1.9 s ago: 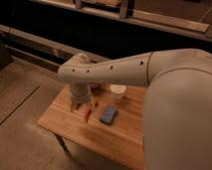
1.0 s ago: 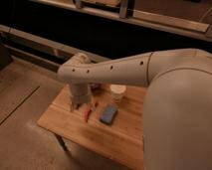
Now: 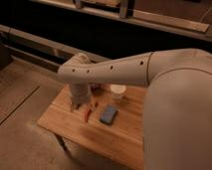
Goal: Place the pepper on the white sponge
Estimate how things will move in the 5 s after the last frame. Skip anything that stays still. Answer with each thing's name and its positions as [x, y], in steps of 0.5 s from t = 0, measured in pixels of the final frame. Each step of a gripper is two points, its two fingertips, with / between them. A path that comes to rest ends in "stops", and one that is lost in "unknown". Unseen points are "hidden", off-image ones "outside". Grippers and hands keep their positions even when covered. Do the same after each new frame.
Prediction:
robot's right gripper: [73, 113]/[94, 110] [73, 112]/[94, 110] [79, 107]/[98, 106] [81, 104]/[99, 106] [81, 104]/[99, 106] [83, 104]/[101, 106] [83, 103]/[100, 104] [84, 105]/[102, 106] [84, 107]/[101, 107] [84, 109]/[101, 109] [90, 109]/[96, 109]

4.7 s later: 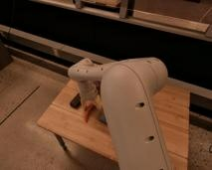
red chili pepper: [89, 112] [91, 111] [90, 108] [89, 106] [93, 111] stops
robot's right gripper: [86, 109]/[99, 109] [92, 109]/[94, 109] [90, 104]/[91, 104] [87, 102]/[88, 102] [93, 106]/[95, 106] stops

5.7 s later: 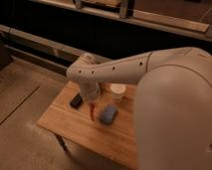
red chili pepper: [92, 111] [93, 103] [97, 99] [97, 98] [96, 98] [96, 98] [101, 101] [107, 103] [108, 103] [106, 103] [104, 102]
robot's right gripper: [93, 106]/[94, 106] [93, 100]/[95, 100] [99, 93]/[100, 93] [98, 93]/[100, 93] [98, 93]/[99, 93] [98, 93]/[99, 93] [101, 95]/[102, 95] [107, 99]/[108, 98] [100, 100]/[101, 100] [100, 97]/[102, 98] [105, 97]/[106, 97]

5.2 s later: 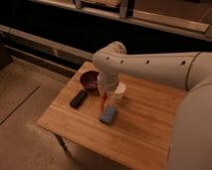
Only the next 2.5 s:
red chili pepper: [103, 102] [103, 102] [103, 102] [103, 102] [103, 105] [102, 117]
robot's right gripper: [106, 97]/[107, 97] [105, 97]/[107, 97] [105, 97]/[107, 97] [106, 97]/[107, 97] [106, 98]/[107, 98] [105, 113]/[106, 113]

